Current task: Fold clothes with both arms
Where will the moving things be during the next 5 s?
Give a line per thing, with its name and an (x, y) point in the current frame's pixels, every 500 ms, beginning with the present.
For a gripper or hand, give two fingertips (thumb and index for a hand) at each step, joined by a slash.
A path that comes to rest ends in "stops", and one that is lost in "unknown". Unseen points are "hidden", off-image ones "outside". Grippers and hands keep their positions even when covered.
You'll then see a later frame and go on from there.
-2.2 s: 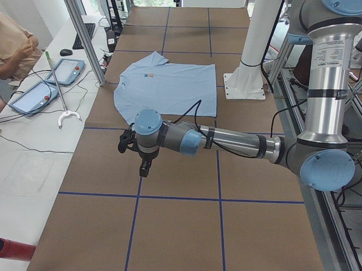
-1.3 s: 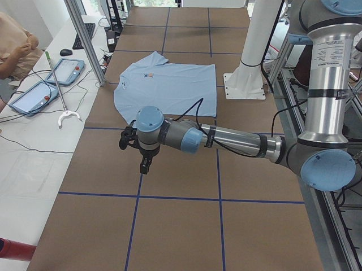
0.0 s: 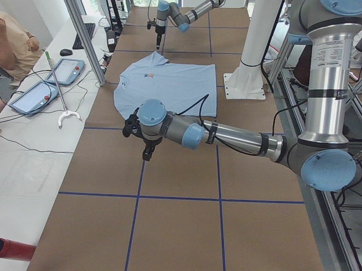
robot's left gripper: (149, 156)/(157, 138) (150, 157)/(158, 139) (151, 157)/(158, 139) (151, 157)/(158, 139) (151, 158)/(159, 140) (152, 159)/(159, 141) (148, 144)/(155, 127) (134, 130)/(139, 115) (127, 129)/(131, 117) (130, 132)/(133, 121) (132, 131)/(134, 123)
robot's right gripper: (158, 49)/(159, 44) (155, 54)/(157, 49) (155, 55)/(156, 51) (155, 53)/(155, 53) (150, 59)/(150, 59) (144, 68)/(144, 67) (144, 72)/(146, 69) (156, 59)/(160, 56) (161, 53)/(164, 51) stops

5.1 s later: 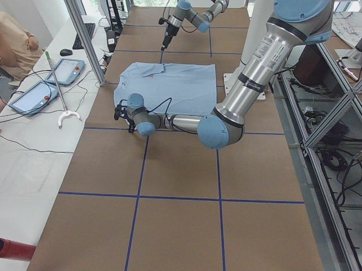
hand on the right: (28, 41)/(29, 47) (28, 41)/(29, 47) (28, 41)/(29, 47) (28, 41)/(29, 47) (28, 41)/(29, 47) (28, 41)/(29, 47) (28, 41)/(29, 47) (28, 41)/(29, 47) (28, 41)/(28, 46) (26, 37)/(27, 39) (25, 34)/(25, 32)
robot's left gripper: (132, 131)/(134, 123) (133, 131)/(135, 123) (132, 122)/(133, 121) (136, 105)/(136, 105) (137, 98)/(137, 98) (142, 95)/(142, 90) (156, 94)/(154, 81) (164, 93)/(162, 79) stops
robot's right gripper: (162, 51)/(165, 49) (162, 51)/(165, 49) (162, 52)/(165, 49) (162, 53)/(165, 50) (163, 53)/(166, 51) (163, 53)/(166, 51) (174, 58)/(178, 54) (197, 68)/(202, 65) (207, 69)/(213, 65) (211, 68)/(216, 64) (212, 68)/(216, 65)

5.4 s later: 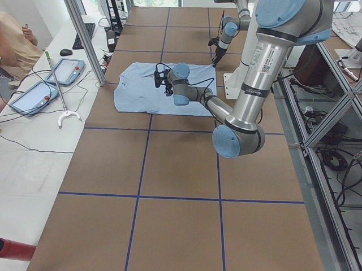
hand on the left: outside outside outside (10, 34)/(13, 31) (32, 56)/(37, 56) (28, 57)/(33, 57) (24, 57)/(29, 57) (23, 56)/(29, 56) (22, 55)/(28, 54) (19, 48)/(24, 47) (12, 32)/(14, 30)
hand on the right: (24, 32)/(23, 27) (26, 33)/(24, 29) (27, 34)/(25, 31) (30, 36)/(29, 34) (45, 37)/(49, 39) (25, 23)/(26, 21) (9, 13)/(7, 8) (9, 13)/(5, 9) (8, 14)/(3, 10) stops
robot's left gripper: (165, 92)/(164, 79) (171, 92)/(168, 78) (194, 102)/(191, 90) (209, 110)/(205, 100) (216, 116)/(212, 108) (217, 117)/(213, 110) (215, 115)/(214, 113) (214, 110)/(214, 110) (217, 102)/(217, 102) (220, 97)/(220, 97) (211, 89)/(211, 89)
robot's right gripper: (213, 67)/(214, 67) (213, 66)/(213, 66) (215, 63)/(215, 63) (215, 62)/(215, 62) (215, 63)/(215, 63) (215, 63)/(215, 63) (215, 63)/(215, 62) (214, 62)/(214, 62) (215, 59)/(215, 59) (216, 54)/(216, 54) (206, 50)/(206, 50)

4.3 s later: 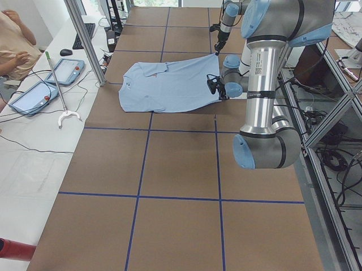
light blue T-shirt: (171, 85) (165, 86) (160, 87) (156, 87) (153, 87) (150, 87) stops
hand on the left: (22, 54)/(28, 53) (15, 37)/(17, 36) (8, 21)/(6, 18) outside outside outside outside outside outside outside outside
robot's left gripper: (220, 99)/(220, 99) (217, 91)/(217, 91) (192, 87)/(192, 86) (167, 89)/(167, 89) (145, 94)/(145, 94) (137, 99)/(137, 99) (134, 104)/(134, 103) (133, 106)/(133, 106) (133, 110)/(133, 105) (136, 103)/(136, 95) (137, 101)/(137, 94)
robot's right gripper: (216, 55)/(217, 55) (210, 51)/(210, 51) (193, 51)/(193, 51) (170, 50)/(170, 50) (154, 53)/(154, 53) (146, 57)/(146, 57) (143, 59)/(143, 59) (142, 59)/(142, 59) (140, 60)/(143, 58) (151, 59)/(156, 57) (166, 60)/(172, 57)

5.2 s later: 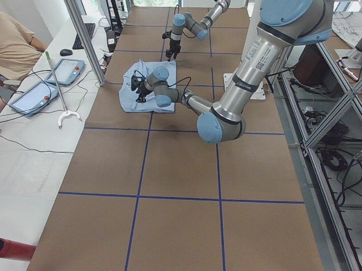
light blue T-shirt: (149, 87) (149, 87) (150, 87) (152, 86) (168, 79) (181, 75) (191, 72) (192, 72) (192, 72) (192, 72) (190, 73)
robot's left gripper: (137, 101)/(137, 93) (137, 101)/(137, 93) (137, 101)/(137, 93) (140, 97)/(140, 90) (149, 90)/(149, 81) (166, 84)/(165, 73) (177, 84)/(174, 73) (186, 92)/(181, 82) (192, 99)/(187, 91) (194, 101)/(189, 94) (195, 101)/(191, 96)
robot's right gripper: (169, 61)/(174, 59) (171, 63)/(176, 61) (174, 63)/(174, 62) (177, 59)/(177, 59) (198, 52)/(198, 52) (224, 55)/(224, 55) (225, 56)/(228, 53) (201, 53)/(207, 51) (181, 51)/(187, 49) stops

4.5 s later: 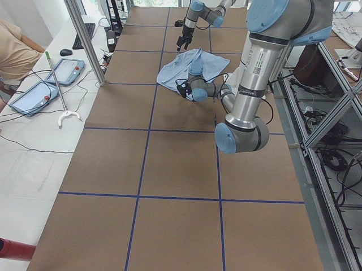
light blue T-shirt: (192, 72) (190, 73) (187, 75) (184, 77) (174, 81) (165, 84) stops
robot's left gripper: (194, 101)/(189, 94) (195, 101)/(191, 95) (189, 99)/(189, 99) (164, 95)/(164, 95) (136, 91)/(136, 90) (130, 89)/(129, 84) (144, 86)/(143, 77) (146, 87)/(145, 78) (147, 87)/(146, 78) (148, 87)/(146, 78) (150, 86)/(148, 77)
robot's right gripper: (178, 51)/(185, 50) (178, 52)/(185, 50) (177, 52)/(184, 50) (176, 56)/(183, 54) (175, 60)/(182, 57) (179, 62)/(184, 60) (193, 71)/(194, 66) (199, 75)/(197, 71) (197, 73)/(197, 73) (197, 69)/(197, 69) (203, 69)/(202, 67)

